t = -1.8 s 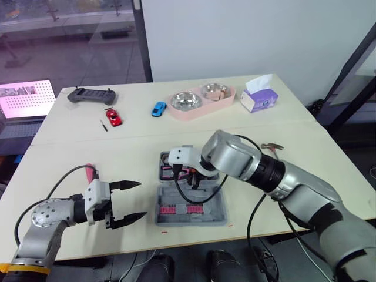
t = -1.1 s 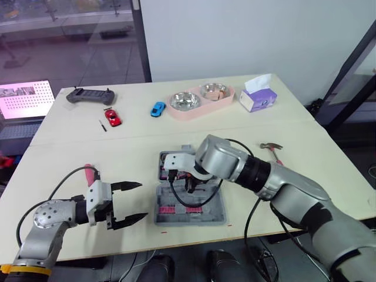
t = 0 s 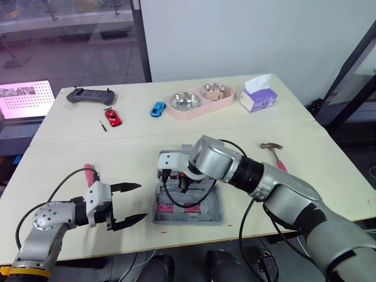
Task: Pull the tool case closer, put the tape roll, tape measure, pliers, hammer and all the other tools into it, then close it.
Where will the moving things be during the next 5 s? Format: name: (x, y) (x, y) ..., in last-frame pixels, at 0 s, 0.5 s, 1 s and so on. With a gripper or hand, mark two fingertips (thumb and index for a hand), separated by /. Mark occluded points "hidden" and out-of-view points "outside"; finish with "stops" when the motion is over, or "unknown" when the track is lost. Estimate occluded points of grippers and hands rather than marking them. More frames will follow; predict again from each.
left gripper: (142, 186)/(148, 214) (142, 186)/(148, 214) (143, 186)/(149, 214) (142, 185)/(148, 214) (141, 185)/(147, 213) (125, 185)/(133, 212) (62, 190)/(78, 209) (49, 205)/(65, 223) (107, 193)/(116, 221) (150, 184)/(156, 218) (150, 184)/(157, 217)
right gripper: (183, 193)/(184, 189) (177, 191)/(179, 188) (179, 195)/(181, 192) (183, 201)/(185, 198) (186, 207)/(189, 204) (201, 184)/(205, 180) (291, 202)/(304, 193) (314, 209)/(337, 200) (296, 191)/(318, 187) (284, 181)/(303, 180) (279, 184)/(293, 182)
human hand: outside outside outside outside outside outside (16, 164)/(23, 156) (23, 162)/(29, 154) (24, 161)/(30, 153) (6, 164)/(13, 157) outside

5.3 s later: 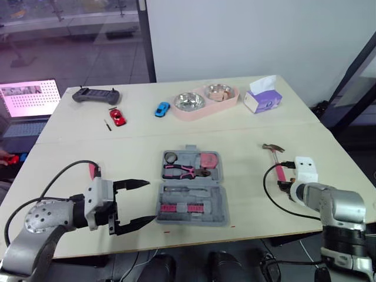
pink-handled hammer: (278, 166) (262, 179) (255, 185) (253, 187) (251, 191) (249, 199) (247, 203) (249, 203) (250, 203) (253, 197) (257, 189)
left gripper: (150, 183)/(157, 216) (151, 179)/(157, 212) (153, 177)/(159, 209) (153, 176)/(159, 207) (152, 177)/(159, 207) (152, 176)/(158, 207) (152, 176)/(158, 207) (153, 175)/(160, 206) (157, 175)/(162, 206) stops
right gripper: (279, 184)/(287, 183) (264, 202)/(272, 201) (250, 190)/(262, 189) (244, 175)/(255, 174) (242, 178)/(251, 176) (240, 185)/(248, 184) (239, 188)/(250, 187) (249, 184)/(260, 176) (248, 175)/(243, 184) (252, 177)/(246, 184) (259, 183)/(256, 182)
human hand: (7, 164)/(14, 156) (17, 163)/(23, 154) outside (4, 168)/(12, 159) (5, 168)/(13, 160) (8, 169)/(14, 160) (14, 162)/(19, 151) (21, 165)/(26, 155) (20, 166)/(26, 157) (20, 166)/(27, 156) (22, 165)/(28, 155)

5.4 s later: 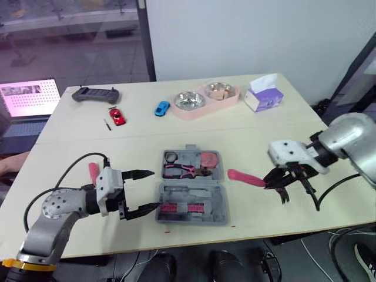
pink-handled hammer: (260, 183) (244, 177) (243, 187) (243, 190) (243, 190) (242, 190) (233, 158) (205, 178) (191, 194) (188, 198) (186, 200)
left gripper: (155, 173)/(162, 203) (157, 174)/(163, 204) (156, 175)/(162, 205) (154, 172)/(159, 202) (153, 171)/(159, 201) (153, 172)/(159, 202) (141, 168)/(146, 196) (132, 173)/(135, 202) (133, 179)/(135, 209) (135, 181)/(137, 211) (137, 182)/(139, 211)
right gripper: (264, 188)/(263, 180) (243, 186)/(249, 183) (242, 195)/(253, 194) (241, 192)/(259, 194) (237, 196)/(254, 197) (239, 200)/(247, 199) (235, 167)/(240, 164) (214, 182)/(216, 177) (201, 196)/(202, 191) (198, 200)/(200, 195) (197, 203)/(199, 198)
human hand: (23, 164)/(29, 154) (26, 161)/(33, 150) (30, 155)/(38, 142) (27, 154)/(35, 142) (21, 156)/(27, 143) (17, 156)/(19, 142) (11, 159)/(12, 146) outside outside outside outside

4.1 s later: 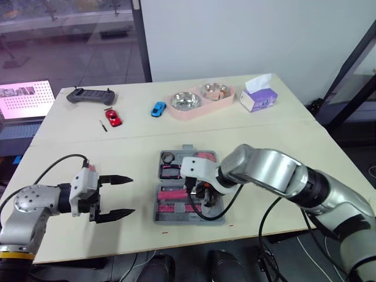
left gripper: (134, 180)/(136, 210) (136, 181)/(138, 211) (137, 181)/(139, 211) (138, 181)/(140, 211) (138, 181)/(140, 211) (138, 181)/(141, 211) (139, 181)/(142, 211) (139, 181)/(142, 210) (140, 180)/(143, 210) (135, 180)/(139, 209) (90, 188)/(101, 211)
right gripper: (199, 198)/(200, 193) (198, 201)/(199, 196) (197, 202)/(198, 198) (196, 202)/(198, 196) (193, 202)/(198, 193) (191, 203)/(197, 193) (191, 205)/(196, 198) (191, 207)/(194, 203) (189, 210)/(192, 207) (192, 192)/(195, 189) (245, 182)/(256, 175)

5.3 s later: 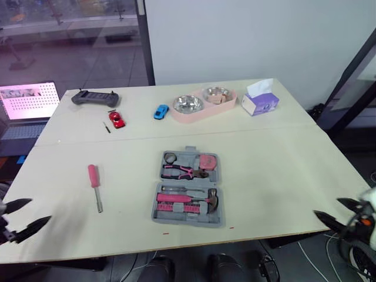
pink-handled screwdriver: (96, 186) (96, 186) (96, 186) (96, 186) (99, 186) (111, 194) (123, 202) (133, 209) stops
left gripper: (32, 200)/(52, 216) (29, 201)/(52, 212) (68, 190)/(89, 192) (89, 185)/(104, 180) (94, 184)/(102, 183) (104, 191)/(118, 191) (115, 198)/(134, 200) (120, 197)/(140, 205) (114, 175)/(115, 193) (135, 184)/(128, 172) (140, 194)/(132, 193)
right gripper: (313, 211)/(337, 199) (315, 203)/(340, 192) (260, 186)/(281, 170) (222, 188)/(237, 167) (222, 188)/(236, 166) (219, 195)/(229, 170) (217, 202)/(223, 173) (215, 206)/(219, 174) (212, 198)/(219, 168) (211, 193)/(220, 164) (213, 193)/(223, 165)

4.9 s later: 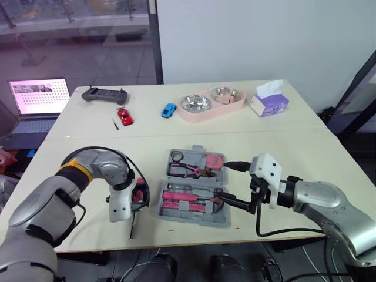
pink-handled screwdriver: (136, 207) (131, 206) (129, 192) (133, 195) (135, 205) (135, 205) (138, 204) (138, 204) (137, 204) (137, 183) (156, 196)
left gripper: (142, 194)/(133, 193) (134, 191)/(127, 191) (131, 185)/(129, 188) (134, 190)/(139, 192) (133, 197)/(141, 197) (122, 195)/(143, 195) (127, 212)/(149, 210) (130, 208)/(151, 204) (132, 205)/(143, 204) (134, 183)/(140, 186) (156, 193)/(159, 200)
right gripper: (213, 193)/(223, 164) (213, 193)/(223, 165) (212, 195)/(222, 166) (212, 196)/(223, 168) (213, 199)/(224, 171) (217, 197)/(227, 170) (221, 197)/(230, 171) (221, 197)/(231, 170) (222, 196)/(231, 169) (221, 192)/(231, 166) (224, 199)/(234, 172)
human hand: (7, 163)/(13, 157) outside outside outside (6, 153)/(12, 143) (23, 158)/(28, 152) (19, 156)/(25, 149) (7, 149)/(10, 139) (4, 152)/(7, 143) (17, 155)/(22, 148) (21, 157)/(25, 150)

